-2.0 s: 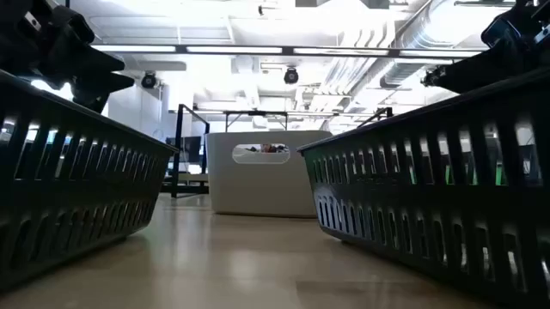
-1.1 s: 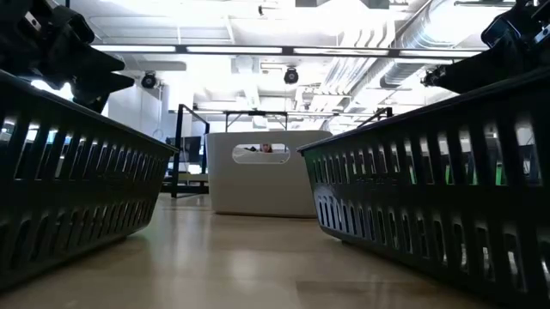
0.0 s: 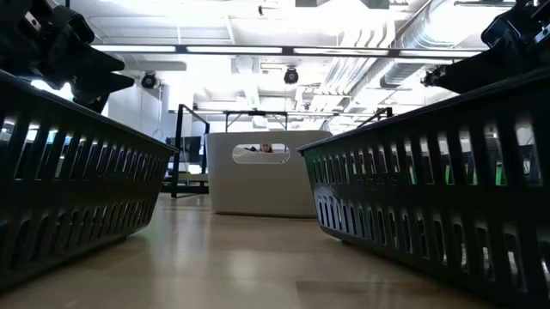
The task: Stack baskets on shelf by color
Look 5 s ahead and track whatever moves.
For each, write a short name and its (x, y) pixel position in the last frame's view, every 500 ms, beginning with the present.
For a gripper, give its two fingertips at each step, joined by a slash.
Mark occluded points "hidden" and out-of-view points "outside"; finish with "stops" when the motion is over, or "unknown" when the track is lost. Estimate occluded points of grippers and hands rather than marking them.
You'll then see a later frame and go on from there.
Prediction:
robot's right gripper: (441, 75)/(434, 83) (441, 75)/(434, 83) (441, 75)/(434, 83) (441, 75)/(434, 83) (437, 74)/(432, 85) (431, 38)/(426, 51) (433, 17)/(429, 31) (431, 38)/(432, 50) (454, 79)/(454, 86) (458, 118)/(456, 121) (464, 156)/(461, 155)

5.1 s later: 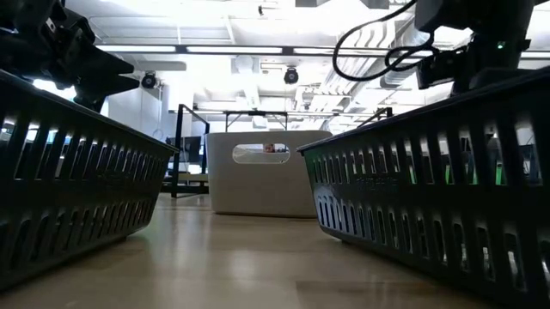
small green slotted basket: (464, 191) (464, 191) (464, 191) (425, 139) (385, 88) (350, 60) (340, 82) (342, 112) (343, 147) (344, 156) (344, 158)
robot's right gripper: (464, 158)/(461, 157) (465, 180)/(462, 176) (471, 185)/(471, 185) (444, 129)/(444, 129) (397, 52)/(397, 52) (344, 53)/(344, 53) (339, 79)/(339, 79) (344, 123)/(344, 123) (347, 148)/(347, 148) (346, 155)/(346, 155) (345, 156)/(345, 156)

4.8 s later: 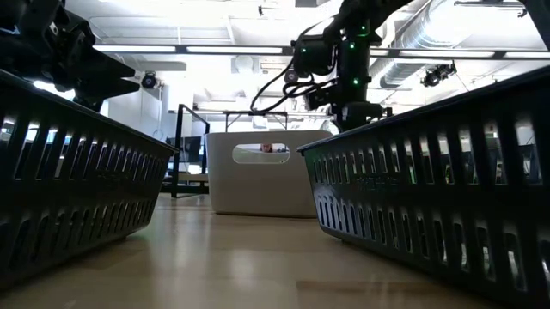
robot's left gripper: (139, 87)/(135, 75) (140, 86)/(135, 74) (140, 88)/(137, 74) (142, 74)/(137, 51) (133, 9)/outside (111, 23)/outside (65, 55)/(52, 25) (27, 90)/(9, 64) outside (22, 171)/(5, 168) (12, 179)/(9, 179)
robot's right gripper: (345, 156)/(345, 156) (346, 156)/(344, 155) (349, 134)/(348, 133) (324, 97)/(327, 98) (321, 82)/(325, 83) (321, 77)/(326, 79) stops

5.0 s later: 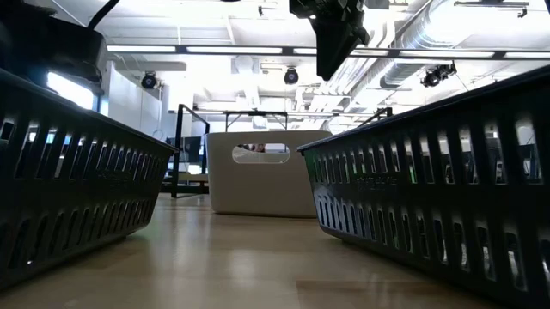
small white basket: (56, 191) (76, 113) (120, 60) (179, 54) (220, 71) (226, 106) (222, 137) (219, 151) (218, 152) (216, 153) (213, 153)
robot's left gripper: (12, 179)/(9, 179) (18, 105)/(18, 105) (86, 42)/(86, 42) (167, 55)/(167, 55) (209, 76)/(209, 76) (213, 110)/(213, 110) (209, 143)/(209, 143) (207, 151)/(207, 151) (206, 152)/(206, 152) (207, 151)/(204, 152) (199, 148)/(196, 150)
robot's right gripper: (321, 76)/(325, 78) (321, 77)/(324, 79) (319, 77)/(324, 78) (329, 55)/(335, 55) (330, 56)/(336, 56) (330, 55)/(336, 56) stops

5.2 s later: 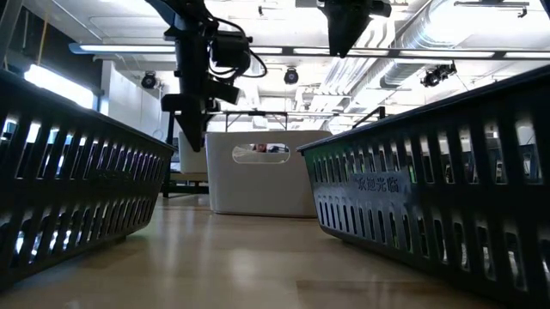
robot's left gripper: (200, 149)/(197, 150) (201, 139)/(198, 140) (193, 98)/(192, 95) (187, 59)/(183, 52) (159, 29)/(153, 16) outside outside outside outside outside outside
robot's right gripper: (334, 56)/(340, 57) (334, 56)/(341, 57) (338, 42)/(344, 47) (355, 7)/(359, 19) outside outside outside outside outside outside outside

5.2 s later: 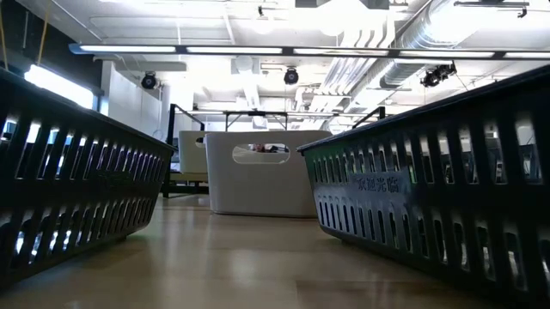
black slotted basket: (76, 179) (76, 179) (78, 182) (71, 192) (73, 172) (103, 111) (145, 61) (206, 38) (239, 53) (264, 71) (272, 83)
robot's left gripper: outside outside outside outside outside outside outside outside outside (174, 13)/(174, 7) (179, 25)/(181, 21)
robot's right gripper: outside outside outside (4, 180)/(48, 189) (11, 144)/(13, 145) (63, 20)/(63, 20) outside (228, 8)/(228, 8) (275, 33)/(275, 33) (292, 66)/(292, 66) (299, 67)/(299, 67)

